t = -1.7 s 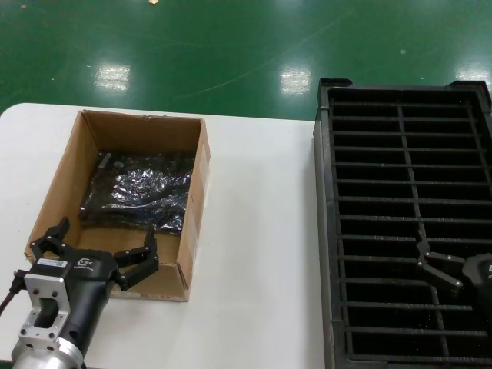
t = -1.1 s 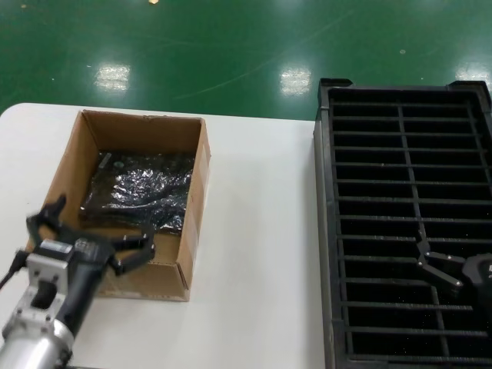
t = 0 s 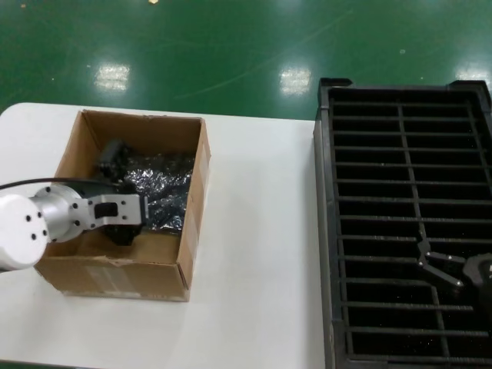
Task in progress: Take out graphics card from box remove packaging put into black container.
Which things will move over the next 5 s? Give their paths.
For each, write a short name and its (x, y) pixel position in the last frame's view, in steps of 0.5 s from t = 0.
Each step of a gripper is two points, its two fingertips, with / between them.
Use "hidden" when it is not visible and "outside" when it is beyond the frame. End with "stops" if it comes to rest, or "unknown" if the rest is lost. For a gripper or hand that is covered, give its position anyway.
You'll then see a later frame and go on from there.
translucent grey anti-static bag: (140, 192) (140, 192) (140, 192) (140, 192) (141, 191) (141, 154) (156, 122) (198, 164) (214, 183) (214, 181) (215, 176)
black graphics card with metal bracket: (137, 194) (137, 194) (137, 194) (137, 194) (138, 193) (138, 159) (149, 132) (186, 168) (201, 188) (203, 184) (206, 177)
robot's left gripper: (136, 154)/(143, 221) (136, 167)/(142, 227) (138, 173)/(143, 213) (139, 184)/(142, 205) (134, 184)/(135, 189) (123, 132)/(124, 136) (118, 99)/(120, 103) (187, 145)/(187, 149) (196, 157)/(196, 161) stops
robot's right gripper: (424, 233)/outside (424, 233)/outside (424, 233)/outside (424, 233)/outside (424, 233)/outside (424, 233)/outside (424, 233)/outside (424, 233)/outside (422, 233)/outside (385, 206)/(467, 181) (321, 199)/(383, 163)

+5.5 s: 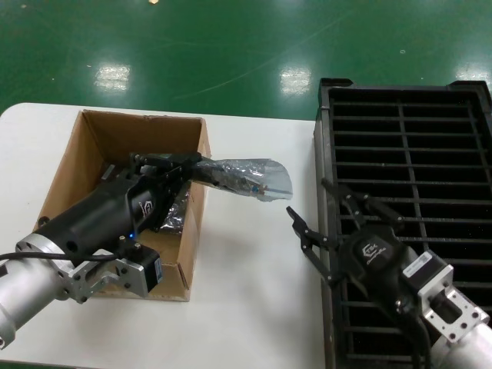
translucent grey anti-static bag: (215, 177) (214, 181) (214, 183) (213, 181) (212, 180) (211, 181) (210, 183) (209, 178) (209, 181) (208, 183) (205, 181)
black graphics card with metal bracket: (206, 178) (203, 184) (202, 187) (203, 185) (203, 183) (203, 182) (202, 182) (203, 176) (202, 179) (201, 182) (199, 183)
robot's right gripper: (297, 213)/(332, 185) (292, 214)/(304, 203) (285, 194)/(288, 191) (267, 191)/(270, 188) (251, 188)/(254, 184) (249, 191)/(252, 187) (238, 193)/(247, 182) (230, 191)/(246, 173) (217, 202)/(256, 160) (221, 210)/(254, 173) (219, 200)/(239, 179)

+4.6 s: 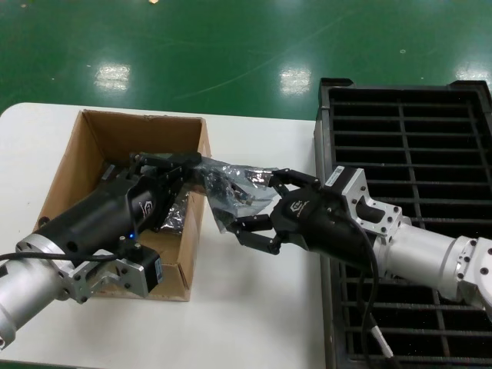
translucent grey anti-static bag: (208, 184) (204, 180) (197, 175) (194, 174) (193, 173) (197, 174) (199, 170) (199, 165) (202, 159) (203, 155) (203, 155)
black graphics card with metal bracket: (201, 183) (199, 183) (196, 183) (193, 182) (192, 182) (202, 186) (239, 193) (283, 201) (321, 204) (349, 204) (365, 213)
robot's right gripper: (223, 209)/(252, 175) (218, 198)/(234, 181) (218, 192)/(223, 186) (217, 194)/(224, 187) (214, 182)/(224, 175) (223, 183)/(229, 178) (241, 191)/(247, 185) (301, 203)/(308, 197) (388, 226)/(396, 219) (390, 225)/(397, 218) (395, 220)/(401, 212)

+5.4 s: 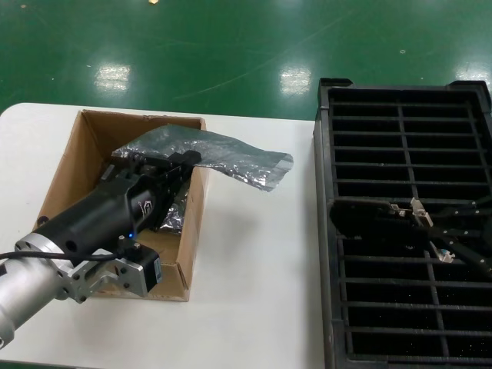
black graphics card with metal bracket: (383, 224) (398, 236) (414, 247) (425, 270) (431, 288) (429, 294) (424, 294) (426, 298) (429, 303) (424, 304) (416, 308)
robot's right gripper: (424, 225)/(429, 217) (419, 223)/(424, 214) (446, 232)/(450, 222) (474, 273)/(476, 263) (473, 288)/(474, 278) (468, 295)/(469, 284) (465, 288)/(466, 276) (469, 297)/(469, 286) (469, 297)/(468, 285) (461, 296)/(461, 285) (447, 297)/(446, 285)

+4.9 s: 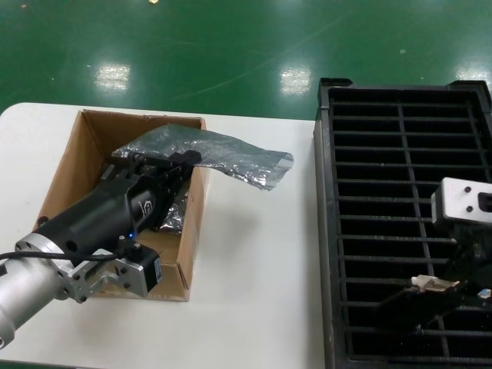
translucent grey anti-static bag: (204, 155) (204, 155) (204, 155) (204, 154) (206, 154) (271, 155) (270, 239) (268, 241) (264, 247) stops
black graphics card with metal bracket: (420, 305) (401, 317) (413, 317) stops
robot's left gripper: (196, 157)/(196, 161) (196, 157)/(196, 161) (196, 157)/(196, 161) (196, 157)/(196, 161) (199, 156)/(200, 160) (229, 163)/(232, 167) (239, 244)/(242, 246) (236, 227)/(240, 228) (226, 160)/(244, 163) (131, 35)/(185, 74) (128, 54)/(201, 102)
robot's right gripper: (450, 296)/(449, 285) (440, 305)/(438, 279) (427, 273)/(435, 226) (424, 198)/(482, 163) (442, 185)/outside (442, 185)/outside (442, 185)/outside (442, 185)/outside (442, 185)/outside (439, 186)/outside (393, 193)/(458, 172)

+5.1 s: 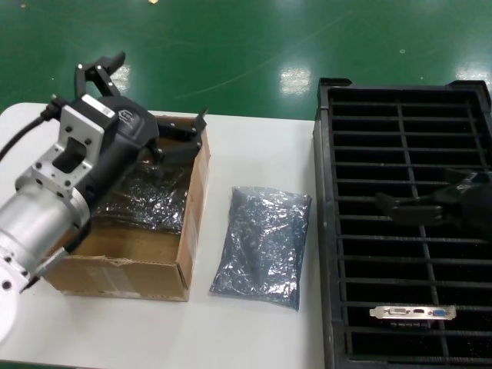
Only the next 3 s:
robot's left gripper: (128, 60)/(203, 107) (120, 91)/(203, 133) (106, 130)/(189, 160) (86, 177)/(169, 195) (68, 221)/(150, 229) stops
robot's right gripper: (384, 194)/(449, 172) (357, 195)/(422, 168) (360, 194)/(430, 170) (389, 206)/(466, 190) (423, 231)/outside stops

